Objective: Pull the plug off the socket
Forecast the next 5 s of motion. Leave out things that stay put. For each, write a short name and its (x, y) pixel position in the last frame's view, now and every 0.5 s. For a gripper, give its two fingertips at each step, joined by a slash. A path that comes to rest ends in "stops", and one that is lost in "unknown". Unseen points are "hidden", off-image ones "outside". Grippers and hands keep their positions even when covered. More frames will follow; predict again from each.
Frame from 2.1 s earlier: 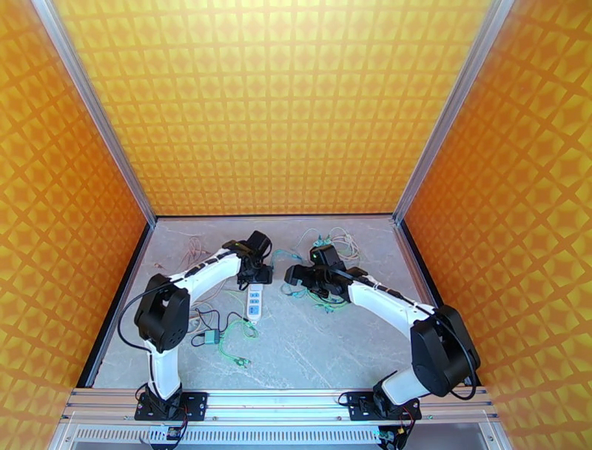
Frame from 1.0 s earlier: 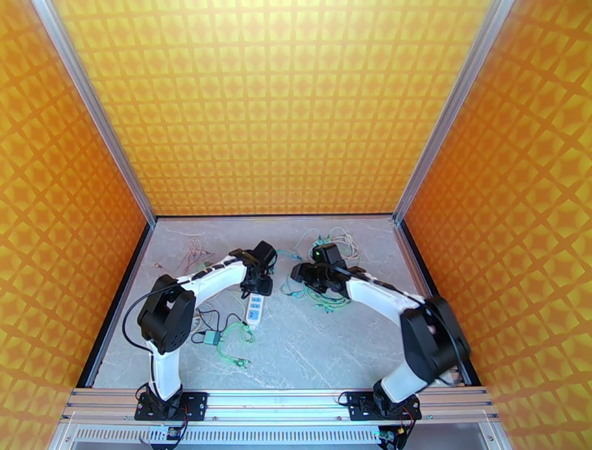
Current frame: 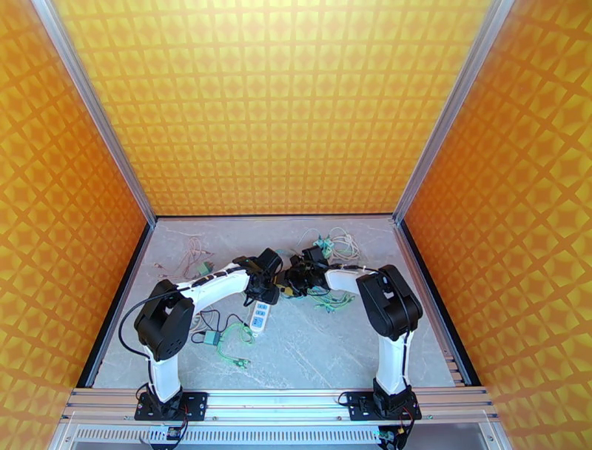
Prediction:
left gripper: (260, 297)/(270, 299) (260, 297)/(270, 299) (259, 297)/(269, 298) (258, 289)/(268, 291) (240, 274)/(251, 276) (219, 260)/(229, 262) (224, 255)/(233, 260) (224, 257)/(234, 263) (225, 260)/(236, 266) (226, 262)/(237, 269) (225, 264)/(236, 271)
right gripper: (278, 294)/(277, 283) (276, 294)/(275, 285) (276, 294)/(275, 285) (276, 294)/(275, 285) (279, 293)/(278, 283) (275, 262)/(278, 254) (291, 259)/(295, 251) (305, 256)/(306, 247) (318, 252)/(317, 244) (332, 248)/(328, 240) (331, 251)/(327, 242)

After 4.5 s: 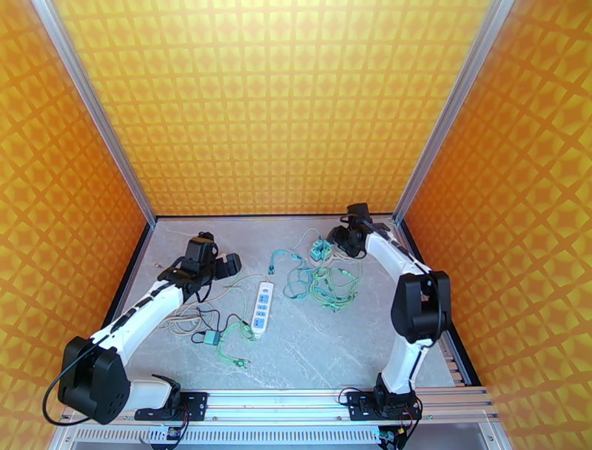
round socket with teal plugs: (321, 253) (320, 254) (320, 256) (316, 261) (305, 274) (299, 282) stops
light green charger plug: (327, 251) (327, 253) (327, 254) (325, 259) (313, 271) (306, 277) stops
teal cable: (298, 278) (298, 278) (298, 278) (297, 280) (294, 289) (294, 296) stops
left gripper: (226, 262)/(237, 269) (225, 264)/(236, 271) (225, 266)/(236, 273) (226, 267)/(237, 275) (240, 269)/(250, 276) (266, 269)/(275, 276) (283, 269)/(289, 278) (289, 269)/(292, 280) stops
right gripper: (332, 248)/(328, 240) (331, 251)/(327, 242) (331, 253)/(326, 244) (328, 258)/(322, 250) (317, 269)/(307, 264) (311, 275)/(301, 270) stops

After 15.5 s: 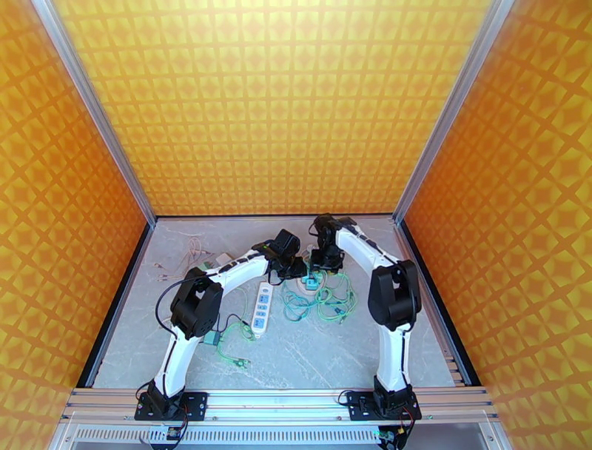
light green charger plug: (317, 275) (319, 276) (319, 276) (320, 276) (323, 274) (323, 274) (323, 274) (324, 274) (326, 273) (345, 259) (376, 269)
light green coiled cable: (336, 297) (336, 297) (336, 297) (336, 297) (337, 297) (338, 297) (338, 297) (338, 297) (339, 296) (345, 293) (349, 294)
right gripper: (326, 272)/(314, 269) (326, 277)/(314, 274) (326, 277)/(314, 274) (326, 277)/(315, 274) (329, 275)/(319, 273) (328, 274)/(318, 272) (329, 274)/(319, 272) (330, 274)/(320, 272) (331, 273)/(321, 271) (351, 259)/(340, 257) (381, 270)/(371, 267)

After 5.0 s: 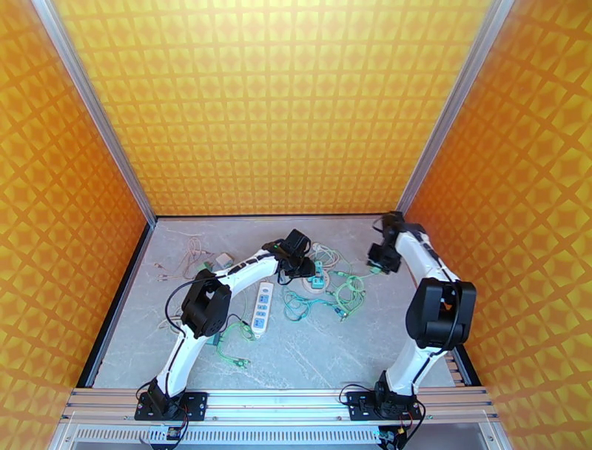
light green charger plug: (376, 269) (386, 286) (381, 293) (376, 300) (376, 301) hidden hidden hidden hidden (376, 301) (376, 301)
left gripper: (311, 267)/(310, 277) (306, 271)/(305, 281) (309, 277)/(307, 288) (312, 283)/(309, 295) (317, 290)/(314, 301) (303, 277)/(301, 290) (303, 277)/(301, 290) (303, 279)/(301, 292) (311, 289)/(307, 301) (319, 299)/(313, 310) (324, 288)/(322, 300)
right gripper: (381, 270)/(371, 267) (391, 289)/(382, 281) (374, 286)/(366, 278) (357, 284)/(350, 275) (334, 291)/(329, 282) (323, 301)/(320, 291) (330, 302)/(327, 292) (338, 293)/(336, 282) (333, 285)/(330, 275) (328, 277)/(325, 267) (325, 272)/(322, 262)

